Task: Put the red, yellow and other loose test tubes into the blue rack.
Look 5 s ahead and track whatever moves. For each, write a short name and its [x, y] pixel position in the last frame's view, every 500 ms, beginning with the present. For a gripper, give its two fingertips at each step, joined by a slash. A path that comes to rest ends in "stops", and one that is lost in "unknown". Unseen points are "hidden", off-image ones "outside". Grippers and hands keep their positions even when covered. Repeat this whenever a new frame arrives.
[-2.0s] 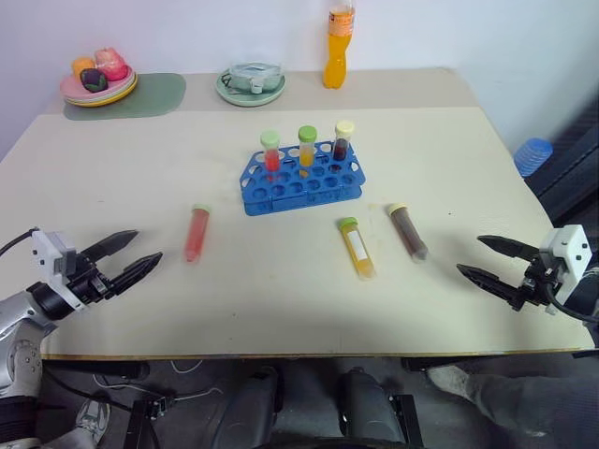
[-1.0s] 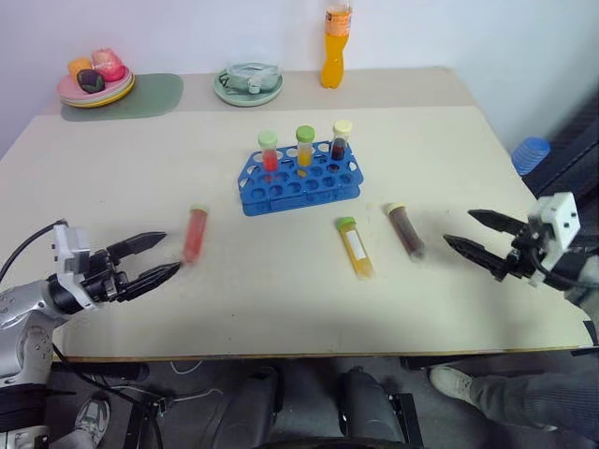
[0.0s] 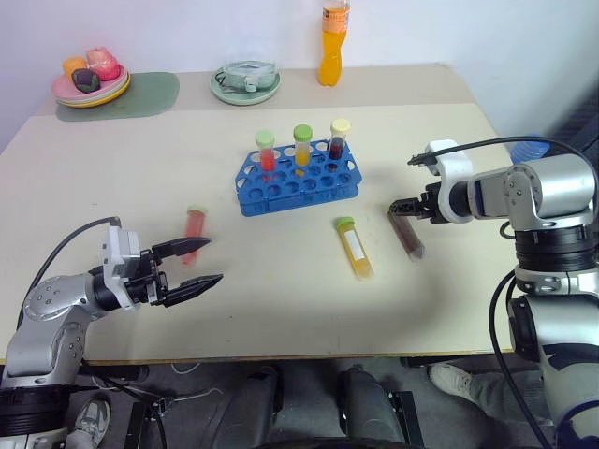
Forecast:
dark brown test tube: [406, 232] [405, 231] [402, 227] [397, 220] [326, 150] [340, 137] [337, 147] [334, 157] [329, 169] [334, 169] [337, 169]
yellow test tube: [354, 248] [354, 248] [352, 247] [349, 246] [351, 246] [348, 246] [346, 245] [343, 245] [339, 245] [343, 246] [344, 246]
red test tube: [193, 236] [193, 236] [191, 236] [187, 238] [190, 237] [187, 238] [185, 238] [183, 239] [178, 241] [182, 239] [184, 239]
left gripper: [212, 240]/[224, 275] [212, 249]/[224, 284] [212, 248]/[225, 282] [213, 239]/[228, 273] [208, 217]/[230, 243] [206, 201]/[233, 224] [216, 187]/[246, 211] [223, 180]/[253, 204] [221, 189]/[250, 213] [216, 204]/[241, 227] [215, 207]/[239, 231]
right gripper: [389, 208]/[412, 204] [385, 219]/[406, 212] [381, 219]/[402, 210] [378, 213]/[397, 204] [312, 129]/[338, 119] [328, 116]/[352, 113] [327, 128]/[349, 124] [323, 141]/[346, 136] [314, 155]/[346, 142] [335, 166]/[370, 137] [342, 229]/[369, 212]

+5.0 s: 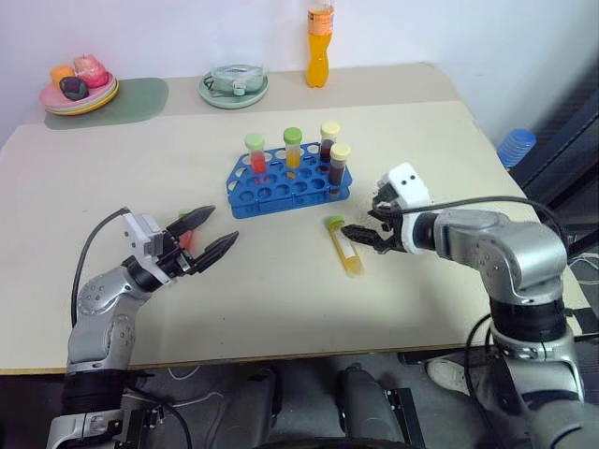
yellow test tube: [344, 246] [350, 247] [348, 246] [352, 245] [361, 244] [362, 248] [365, 258] [367, 268] [371, 266] [370, 261] [351, 263]
left gripper: [215, 207]/[239, 231] [218, 211]/[241, 238] [229, 229]/[243, 264] [232, 234]/[243, 270] [231, 235]/[243, 270] [227, 237]/[239, 270] [220, 242]/[232, 275] [213, 247]/[225, 280] [224, 241]/[236, 274] [237, 231]/[251, 265] [239, 218]/[255, 251]
right gripper: [342, 229]/[369, 212] [329, 235]/[358, 225] [329, 233]/[355, 225] [333, 236]/[353, 225] [340, 239]/[351, 225] [341, 247]/[353, 230] [347, 262]/[359, 238] [353, 277]/[366, 245] [357, 274]/[367, 246] [356, 264]/[365, 245] [335, 265]/[347, 247]

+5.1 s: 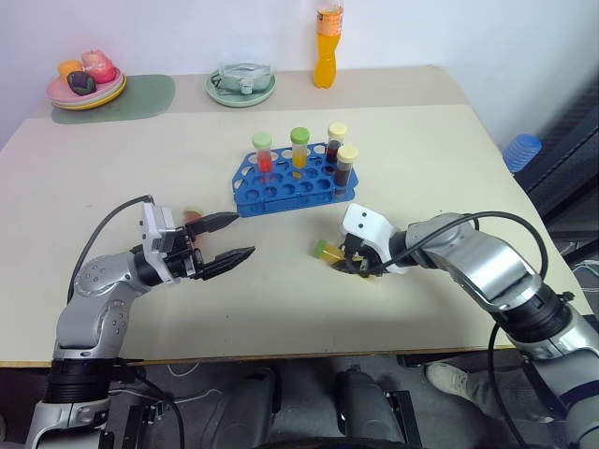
yellow test tube: [347, 263] [339, 255] [349, 249] [373, 254] [392, 254] [392, 248] [390, 250] [390, 250] [378, 247] [359, 240] [333, 215]
left gripper: [240, 215]/[256, 248] [241, 209]/[257, 241] [232, 205]/[249, 235] [223, 203]/[241, 231] [227, 206]/[244, 235] [231, 209]/[247, 239] [233, 211]/[249, 241] [233, 210]/[250, 240] [232, 209]/[250, 239] [231, 209]/[249, 239] [219, 202]/[239, 229]
right gripper: [330, 266]/[343, 247] [321, 259]/[334, 242] [331, 253]/[344, 237] [357, 262]/[370, 242] [375, 272]/[388, 240] [372, 263]/[382, 233] [371, 251]/[378, 234] [367, 253]/[375, 234] [356, 251]/[366, 230] [339, 243]/[353, 224] [316, 212]/[333, 199]

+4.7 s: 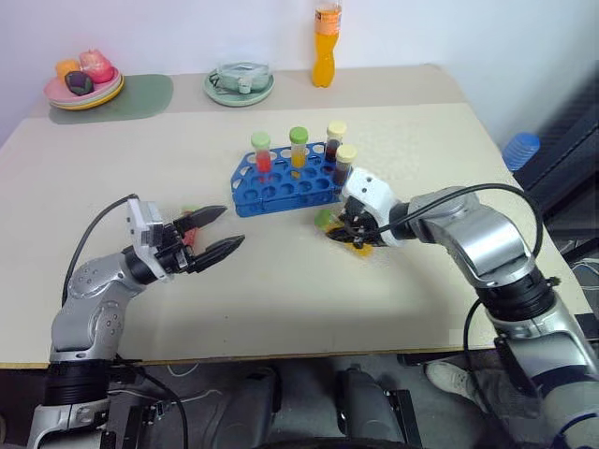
dark brown test tube: [343, 170] [336, 170] [329, 169] [327, 169] [327, 169] [328, 169] stops
yellow test tube: [343, 234] [326, 203] [308, 172] [293, 162] [286, 168] [292, 176] stops
red test tube: [188, 238] [182, 240] [176, 243] [173, 244] [173, 244] [174, 243] [180, 240] [181, 240] [181, 240] [180, 239] [167, 242]
left gripper: [226, 208]/[245, 236] [213, 199]/[235, 224] [200, 190]/[224, 212] [189, 189]/[215, 210] [177, 194]/[205, 214] [153, 193]/[183, 205] [137, 190]/[173, 187] [170, 198]/[184, 204] [183, 204]/[197, 216] [177, 220]/[192, 233] [163, 225]/[181, 234]
right gripper: [326, 234]/[341, 217] [310, 198]/[329, 187] [294, 162]/[316, 157] [280, 152]/[304, 148] [271, 159]/[296, 150] [267, 172]/[300, 150] [315, 197]/[342, 166] [340, 207]/[360, 164] [342, 202]/[365, 161] [344, 200]/[369, 161] [346, 203]/[371, 165]

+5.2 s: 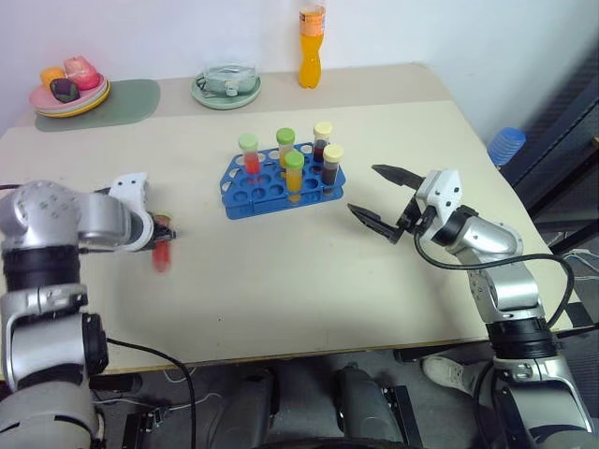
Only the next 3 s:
dark brown test tube: [330, 171] [344, 171] [343, 171] [343, 171] [341, 171] [341, 171] [345, 174]
yellow test tube: [294, 177] [308, 177] [306, 177] [306, 177] [305, 177] [305, 177] [310, 180]
red test tube: [162, 243] [166, 133] [246, 163] [269, 167] [269, 168] [267, 167] [271, 179]
left gripper: [157, 227]/[176, 235] [150, 129]/[181, 123] [236, 153]/[259, 158] [258, 160]/[281, 162] [258, 161]/[282, 164] [256, 160]/[279, 163] [260, 172]/[284, 175]
right gripper: [347, 204]/[372, 166] [348, 205]/[372, 169] [372, 223]/[397, 192] [378, 223]/[405, 192] [380, 223]/[407, 191] [382, 220]/[410, 189] [384, 219]/[412, 188]

